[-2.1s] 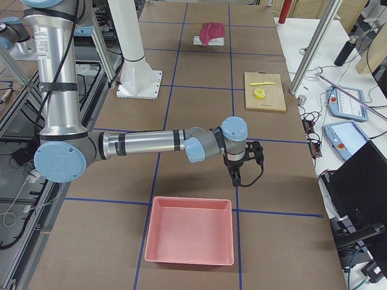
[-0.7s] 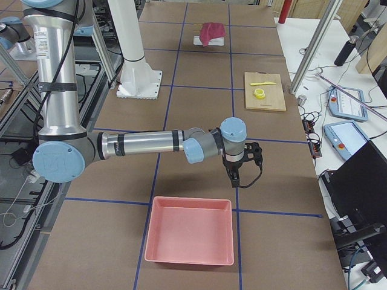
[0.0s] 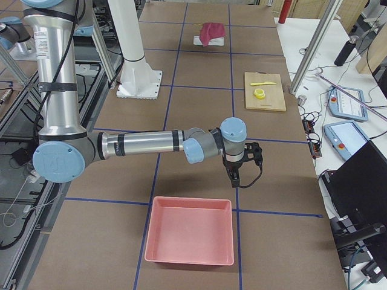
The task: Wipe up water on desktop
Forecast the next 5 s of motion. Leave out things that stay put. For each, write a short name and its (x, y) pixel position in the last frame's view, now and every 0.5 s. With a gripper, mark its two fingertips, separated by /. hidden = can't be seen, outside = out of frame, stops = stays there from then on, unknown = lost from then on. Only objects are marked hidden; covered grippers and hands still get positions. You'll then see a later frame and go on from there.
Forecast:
robot's left gripper: outside/(222, 2) (224, 1)/(223, 5) (224, 13)/(224, 16) (220, 19)/(220, 23) (215, 20)/(215, 23) (214, 21)/(214, 24) stops

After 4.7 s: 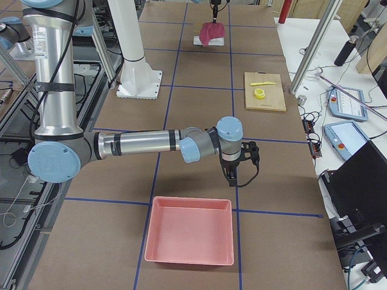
pink cloth: (212, 33) (216, 30) (220, 27) (225, 24) (229, 29) (233, 33) (234, 36) (234, 39) (234, 42) (231, 42) (227, 42)
robot's left gripper: (213, 24)/(213, 24) (212, 23)/(212, 23) (215, 18)/(215, 18) (224, 15)/(224, 15) (229, 18)/(230, 18) (236, 23)/(236, 23) (239, 28)/(239, 28) (237, 31)/(237, 31) (235, 31)/(235, 31) (232, 30)/(232, 30) (227, 32)/(228, 32)
robot's right gripper: (228, 165)/(232, 184) (228, 165)/(232, 184) (229, 164)/(233, 183) (232, 153)/(236, 170) (236, 129)/(240, 145) (231, 104)/(233, 119) (220, 76)/(222, 91) (210, 61)/(213, 74) (209, 52)/(214, 65) (212, 50)/(219, 61) (213, 48)/(219, 59)

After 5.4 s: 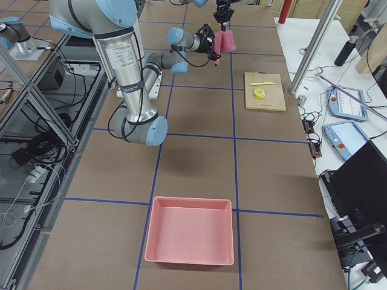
pink cloth: (224, 43) (223, 44) (222, 46) (222, 50) (222, 53) (221, 64) (220, 78) (219, 90) (214, 102) (209, 113) (205, 121)
robot's left gripper: (224, 33)/(224, 33) (223, 34)/(223, 34) (223, 34)/(223, 34) (223, 34)/(223, 34) (223, 32)/(228, 31) (232, 22)/(241, 19) (237, 14)/(246, 11) (238, 9)/(247, 6) (238, 2)/outside (236, 0)/outside outside
robot's right gripper: (213, 46)/(220, 57) (214, 48)/(218, 54) (215, 47)/(216, 50) (215, 48)/(215, 49) (217, 49)/(217, 49) (222, 60)/(222, 60) (223, 81)/(223, 81) (216, 86)/(217, 87) (208, 98)/(208, 98) (204, 112)/(204, 112) (205, 128)/(205, 129)

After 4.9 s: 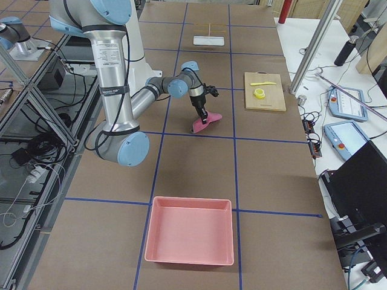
pink cloth: (206, 121) (205, 118) (204, 115) (203, 111) (203, 107) (204, 111) (204, 124) (209, 129) (212, 139) (209, 169) (206, 199)
robot's right gripper: (205, 124)/(205, 124) (207, 136)/(207, 136) (206, 122)/(206, 122) (199, 106)/(199, 107) (200, 98)/(200, 98) (200, 111)/(200, 112) (201, 126)/(201, 126) (200, 134)/(200, 134) (216, 131)/(216, 132) (220, 157)/(220, 157) (208, 194)/(208, 194)

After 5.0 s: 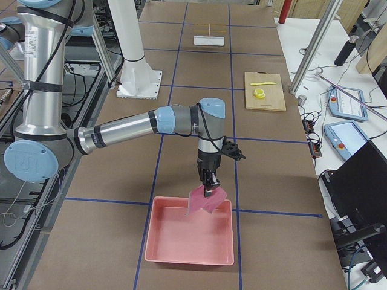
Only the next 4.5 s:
pink cloth: (206, 199) (195, 224) (196, 231) (198, 236) stops
robot's left gripper: (235, 1)/outside (235, 1)/outside (235, 1)/outside (235, 1)/outside outside outside outside outside/(217, 2) outside/(212, 2) outside/(212, 1)
robot's right gripper: (207, 194)/(208, 195) (195, 223)/(196, 223) (196, 229)/(197, 232) (199, 203)/(207, 222) (217, 171)/(224, 191) (224, 161)/(232, 180) (225, 162)/(233, 180) (225, 163)/(234, 181) (225, 166)/(233, 184) (224, 168)/(231, 186)

